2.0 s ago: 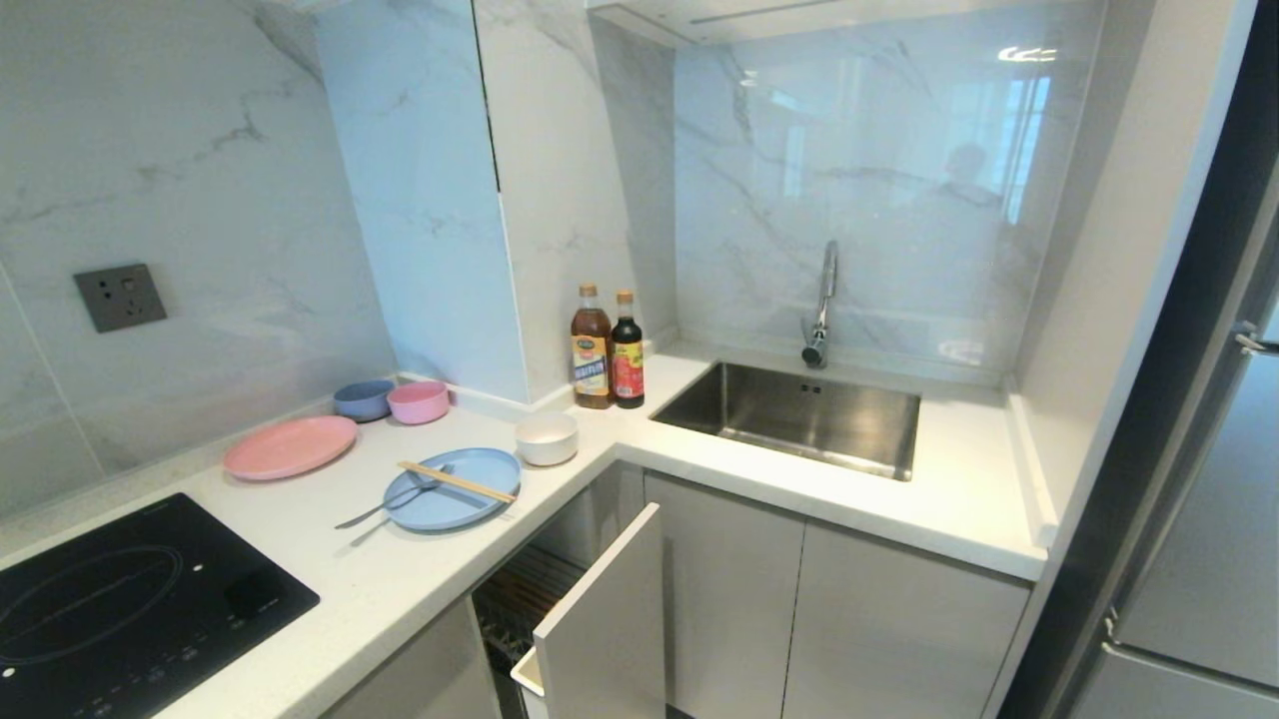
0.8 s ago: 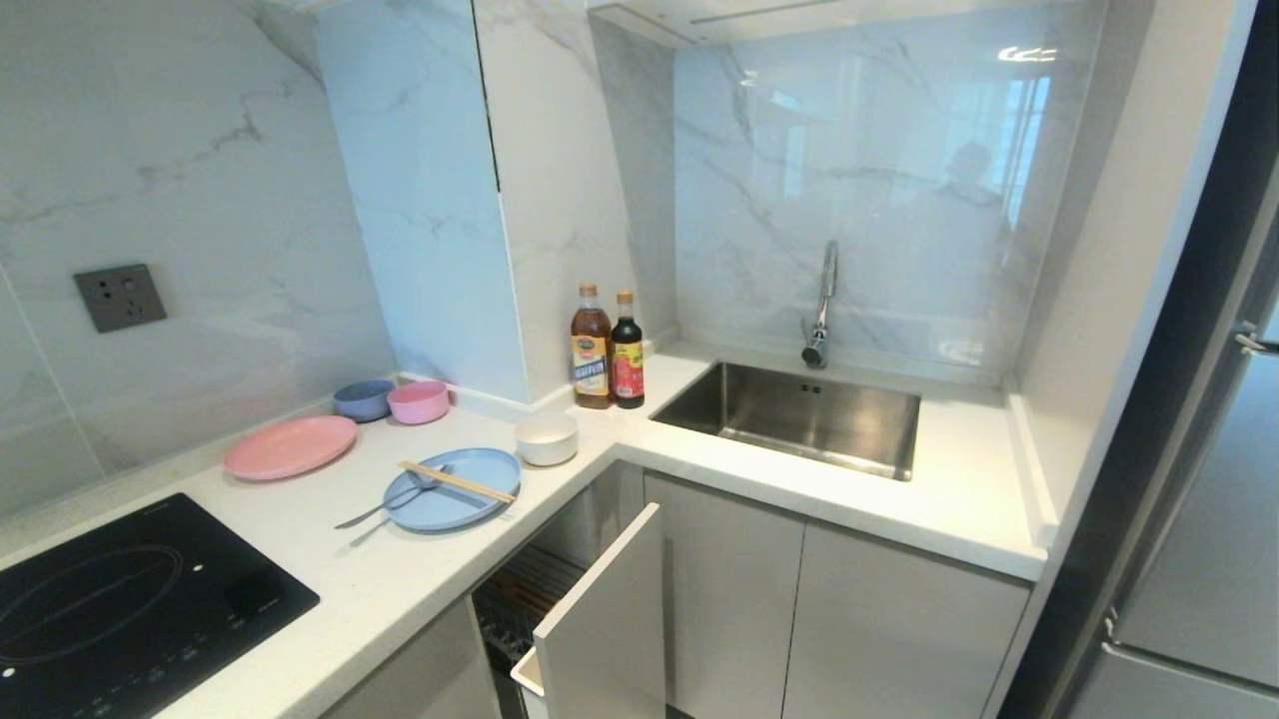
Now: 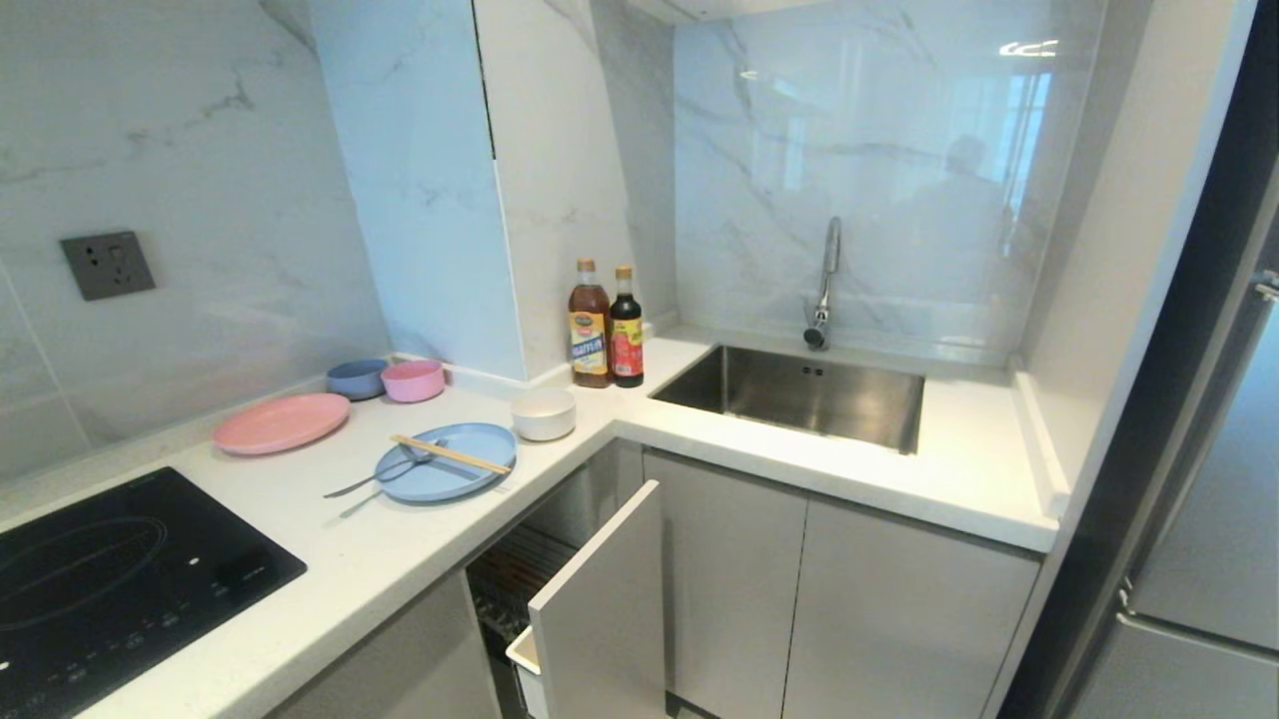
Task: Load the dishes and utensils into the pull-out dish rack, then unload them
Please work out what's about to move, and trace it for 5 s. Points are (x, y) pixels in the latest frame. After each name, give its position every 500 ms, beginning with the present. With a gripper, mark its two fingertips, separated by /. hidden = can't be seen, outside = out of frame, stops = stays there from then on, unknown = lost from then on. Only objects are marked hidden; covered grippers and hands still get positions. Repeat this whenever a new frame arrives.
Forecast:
pull-out dish rack: (572, 611) (568, 591) (564, 570) stops
wooden chopstick: (450, 455) (440, 410) (427, 360) (426, 347) (426, 346) (426, 346) (426, 346) (426, 346) (426, 346) (426, 346) hidden
wooden chopstick: (454, 453) (444, 408) (431, 358) (430, 345) (430, 344) (430, 344) (430, 344) (430, 344) (430, 344) (430, 344) hidden
white bowl: (542, 413) (537, 375) (532, 333) (530, 319) stops
robot's left gripper: outside outside outside outside outside outside outside outside (197, 214)/(199, 214) (433, 300)/(434, 301) (500, 363)/(502, 363)

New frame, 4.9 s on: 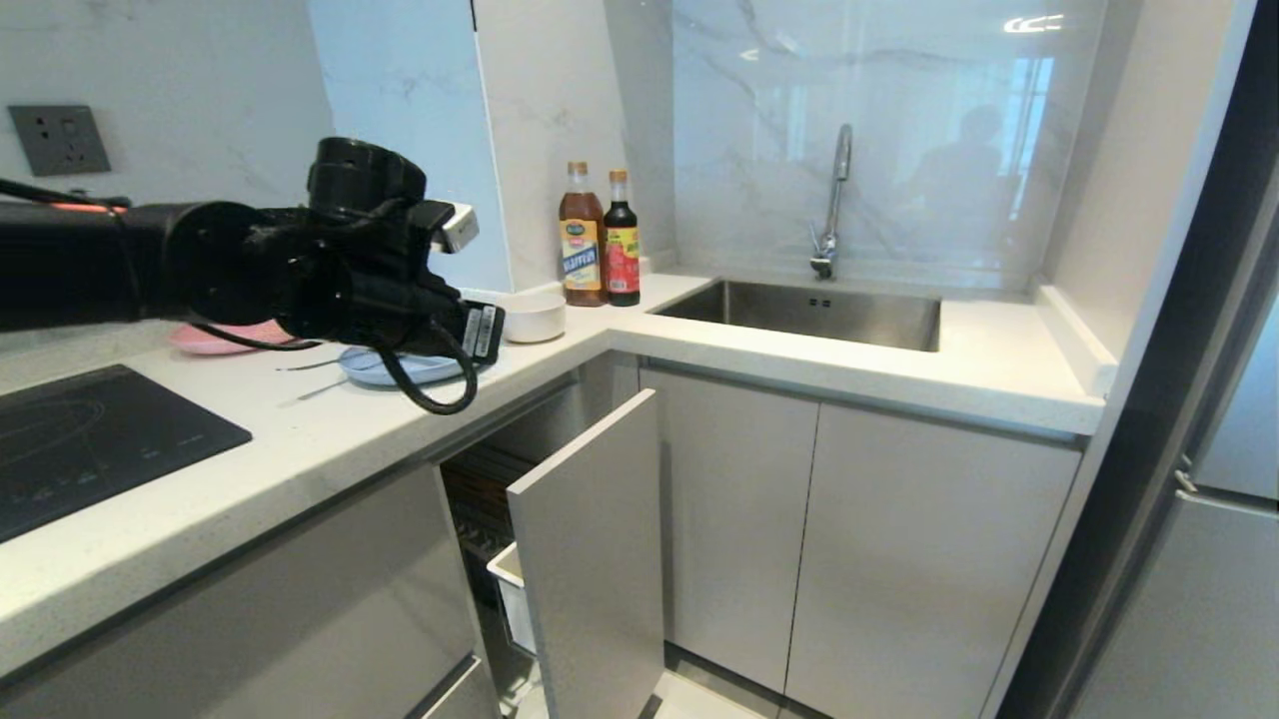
pull-out dish rack: (562, 561) (562, 561) (562, 561) (562, 561) (565, 563) (582, 569) (600, 575) (619, 583) (637, 589) (644, 592) (647, 593)
robot's left gripper: (489, 348)/(491, 348) (505, 404)/(506, 404) (522, 439)/(524, 439) (540, 451)/(541, 451) (561, 462)/(562, 462) (597, 471)/(598, 471) (644, 488)/(645, 488) (684, 503)/(685, 503) (719, 508)/(720, 508) (752, 525)/(753, 525) (758, 529)/(759, 530)

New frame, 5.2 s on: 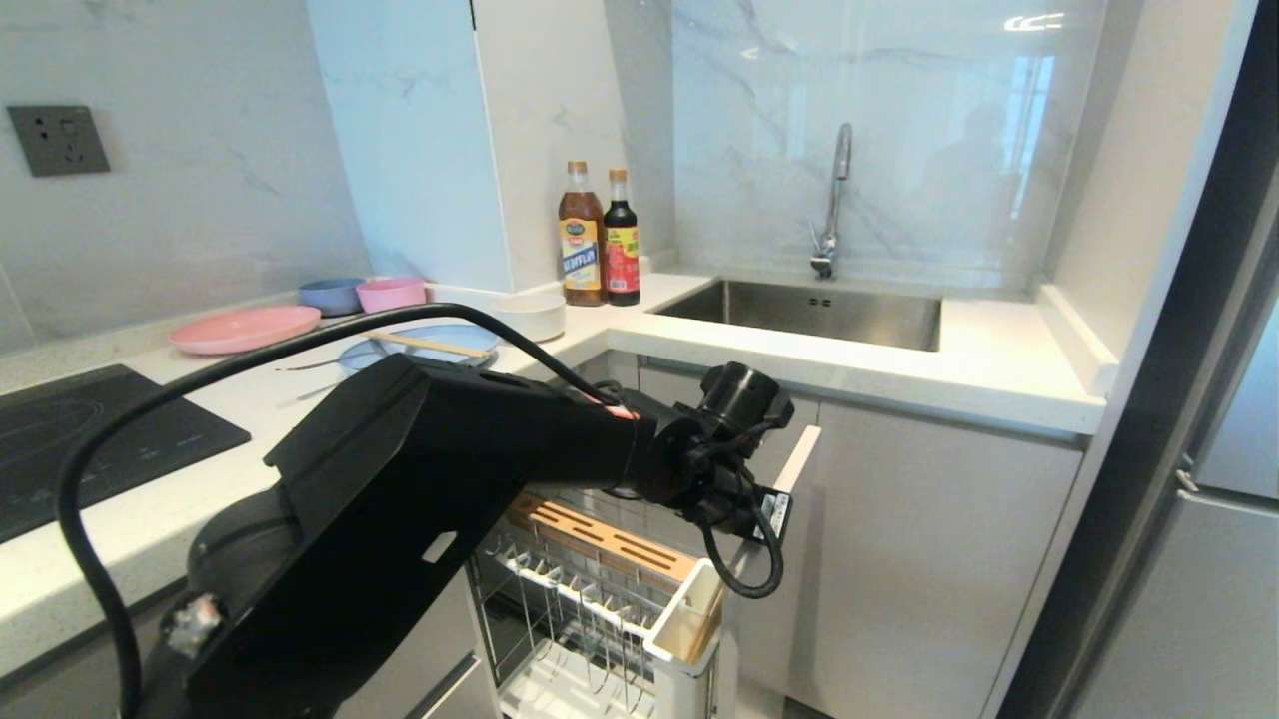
wooden chopstick: (426, 346) (426, 346) hidden hidden (426, 346) (426, 346) (426, 346) (426, 346) (426, 346) (422, 341) (399, 317)
wooden chopstick: (430, 344) (430, 344) hidden hidden (430, 344) (430, 344) (430, 344) (430, 344) (430, 344) (426, 339) (403, 315)
white bowl: (530, 318) (530, 318) (530, 318) (530, 318) (530, 318) (530, 318) (530, 318) (530, 318) (530, 318) (528, 313) (516, 285)
robot's left gripper: (758, 529)/(760, 529) (729, 509)/(731, 509) (664, 457)/(666, 457) (546, 352)/(548, 351) (89, 265)/(92, 265) outside outside outside stops

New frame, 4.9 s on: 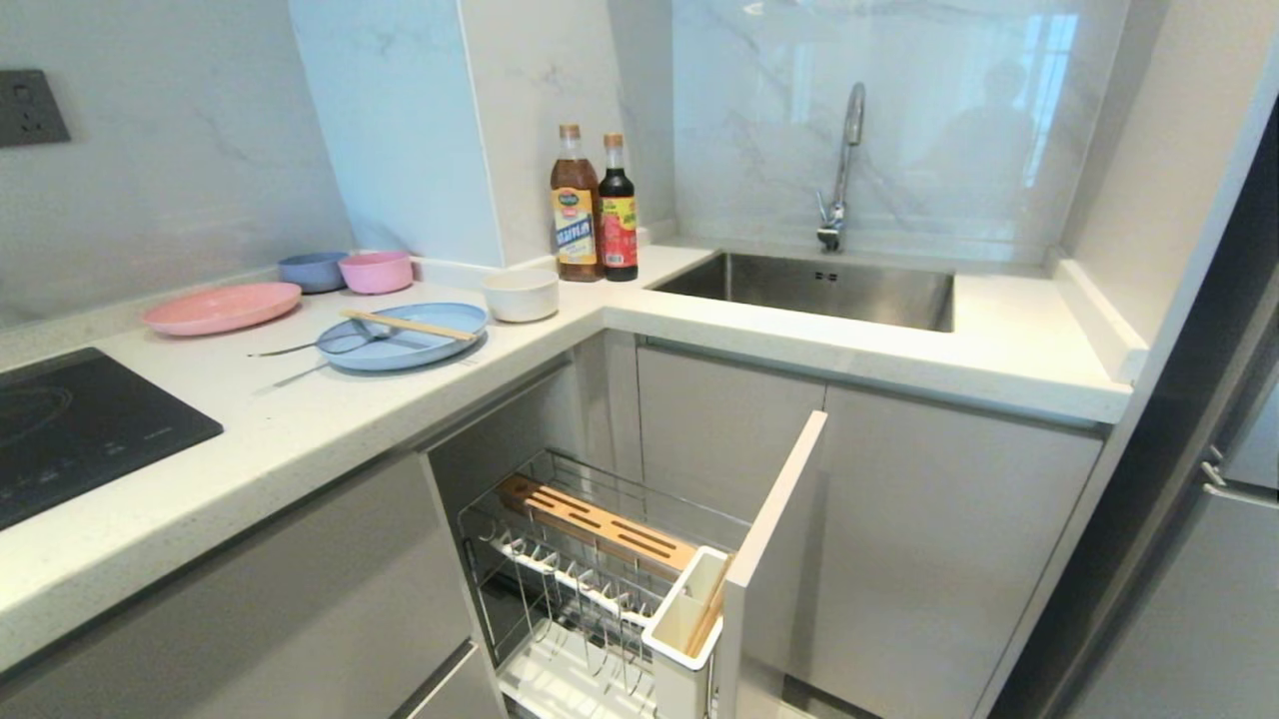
pull-out dish rack: (647, 583) (646, 566) (646, 553) (646, 540) stops
wooden chopstick: (408, 326) (374, 294) (328, 260) (265, 223) (249, 214) (246, 213) stops
wooden chopstick: (412, 324) (378, 292) (332, 256) (271, 219) (255, 210) (252, 209) stops
white bowl: (522, 296) (501, 254) (475, 211) (439, 160) (430, 147) stops
robot's left gripper: outside outside outside outside outside outside outside outside outside (189, 31)/(190, 30) (234, 88)/(236, 86)

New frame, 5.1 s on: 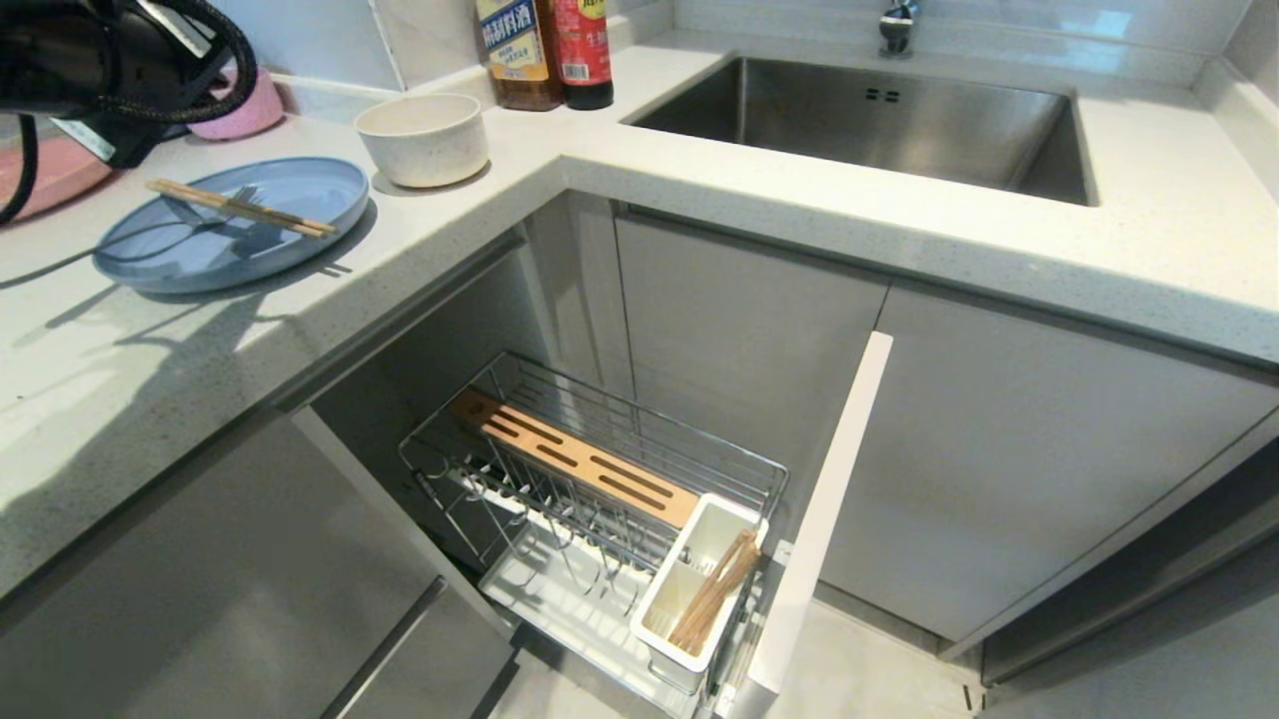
wooden chopstick: (240, 210) (240, 210) (239, 208) (240, 207) (245, 207) (249, 206) (250, 206) (249, 205) (245, 201) (226, 171) (186, 90)
wooden chopstick: (246, 206) (246, 206) (260, 201) (277, 192) (293, 183) (309, 174) (315, 172) (314, 153) (312, 130) hidden hidden
robot's left gripper: (231, 101)/(240, 93) (230, 160)/(297, 108) (235, 204)/(329, 138) (238, 233)/(344, 166) (237, 240)/(347, 173) (236, 245)/(348, 178) (235, 253)/(347, 187) (263, 239)/(323, 204) (289, 221)/(295, 218) (277, 211)/(283, 207) (206, 140)/(212, 135)

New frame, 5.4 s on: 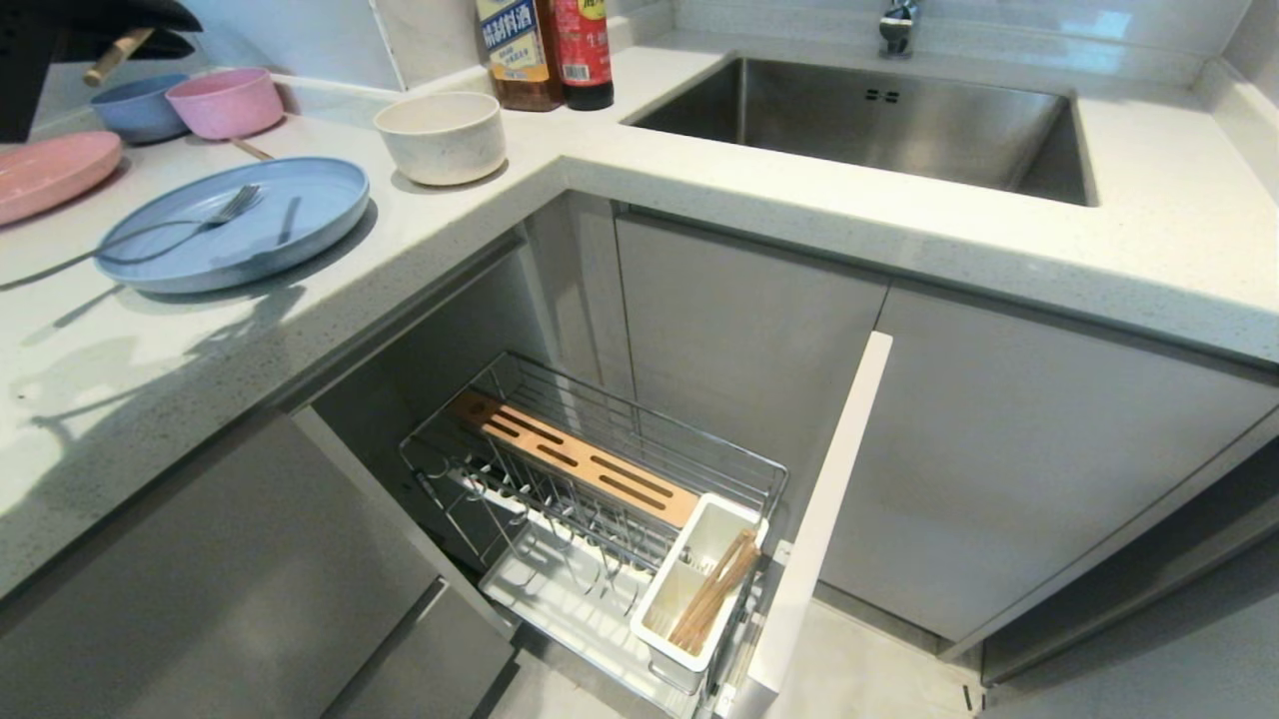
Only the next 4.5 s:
wooden chopstick: (154, 26) (228, 90) (472, 417) (517, 616) (544, 693) (575, 692) (592, 671) (618, 648) (666, 623) (685, 618)
robot's left gripper: (214, 48)/(218, 41) (381, 88)/(385, 78) (570, 423)/(578, 419) (537, 652)/(546, 653) outside outside (592, 690)/(598, 693) (609, 680)/(614, 683) (636, 677)/(641, 679) (648, 677)/(654, 680)

